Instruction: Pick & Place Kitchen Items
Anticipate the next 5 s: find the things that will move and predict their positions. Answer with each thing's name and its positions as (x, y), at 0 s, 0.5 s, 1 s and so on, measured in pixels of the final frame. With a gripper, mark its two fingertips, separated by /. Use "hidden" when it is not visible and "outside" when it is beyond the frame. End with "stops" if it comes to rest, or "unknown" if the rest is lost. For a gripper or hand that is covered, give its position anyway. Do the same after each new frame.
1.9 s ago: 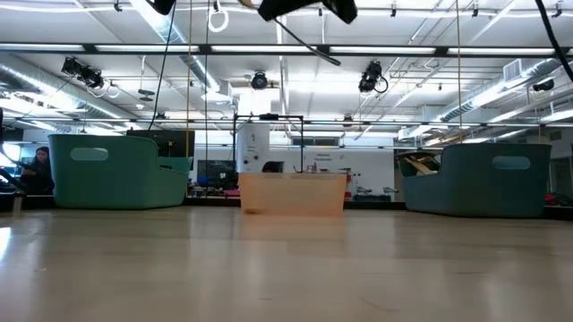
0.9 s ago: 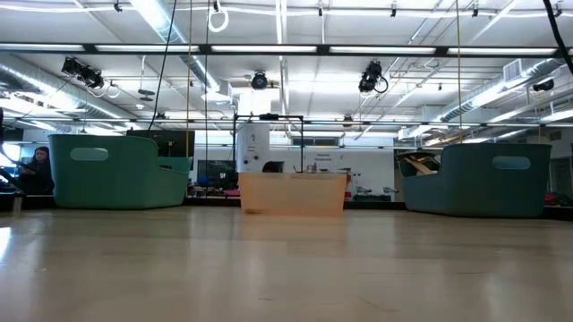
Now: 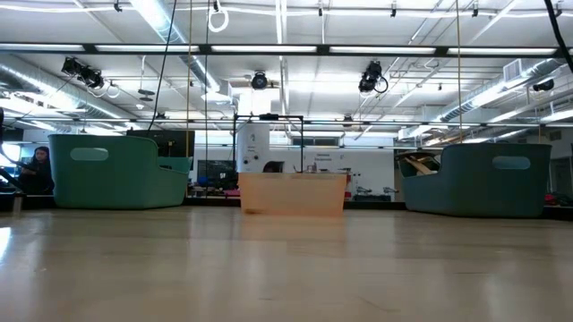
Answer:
metal spoon with blue handle: hidden hidden hidden hidden hidden hidden hidden hidden (159, 2) (147, 24) (132, 52)
robot's left gripper: outside outside outside outside outside outside outside outside outside (148, 47)/(148, 47) (129, 79)/(129, 79)

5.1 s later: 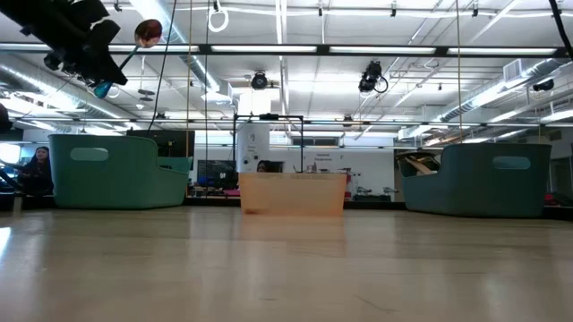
metal spoon with blue handle: (129, 58) (121, 83) (119, 104) hidden hidden hidden hidden hidden hidden hidden hidden
robot's left gripper: (127, 82)/(127, 82) (120, 104)/(120, 104) (117, 123)/(118, 123) (115, 140)/(115, 140) (115, 142)/(116, 142) (118, 135)/(120, 135) (132, 122)/(134, 123) (172, 118)/(173, 117) (171, 38)/(171, 37) (128, 33)/(126, 32) (115, 55)/(114, 54)

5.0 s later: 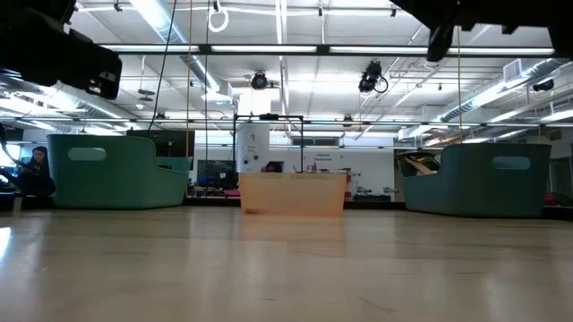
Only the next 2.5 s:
robot's left gripper: (115, 55)/(114, 54) (106, 75)/(105, 75) (105, 82)/(104, 82) (105, 82)/(104, 82) (158, 98)/(158, 98) (163, 66)/(163, 66)
robot's right gripper: outside (415, 20)/(414, 23) (425, 50)/(424, 52) (422, 64)/(421, 66) stops

